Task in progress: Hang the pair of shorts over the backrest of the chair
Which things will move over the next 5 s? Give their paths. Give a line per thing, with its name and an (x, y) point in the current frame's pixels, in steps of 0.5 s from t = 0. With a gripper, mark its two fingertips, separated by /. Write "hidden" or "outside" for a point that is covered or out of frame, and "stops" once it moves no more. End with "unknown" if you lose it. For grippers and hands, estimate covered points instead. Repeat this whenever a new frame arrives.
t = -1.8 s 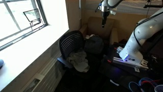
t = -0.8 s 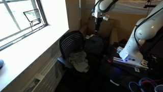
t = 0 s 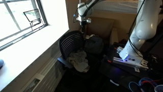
gripper: (84, 32)/(83, 34) (82, 39)/(81, 41) (84, 49)/(83, 50) (84, 51)/(83, 52) (85, 57)/(83, 60) (86, 58)/(83, 61) (85, 56)/(82, 59) (85, 56)/(83, 59) (83, 58)/(82, 59) (80, 57)/(80, 58) (79, 52)/(78, 52)

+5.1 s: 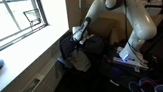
grey shorts: (79, 60) (78, 58) (76, 54) (74, 48) (74, 44) (71, 30) (77, 29) (71, 8) (72, 8) (72, 9) (69, 11)
gripper: (78, 51)/(78, 51) (76, 49)/(76, 49) (75, 48)/(75, 48) (73, 37)/(73, 37) (73, 32)/(73, 32) (71, 12)/(70, 12) (75, 14)/(75, 13) outside outside outside outside

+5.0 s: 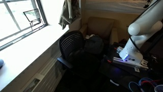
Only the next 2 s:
grey shorts: (69, 11) (63, 27) (64, 32) (67, 34) (68, 39)
gripper: outside (60, 12)/(59, 11) (61, 23)/(60, 22) (75, 21)/(74, 21) (76, 22)/(74, 21)

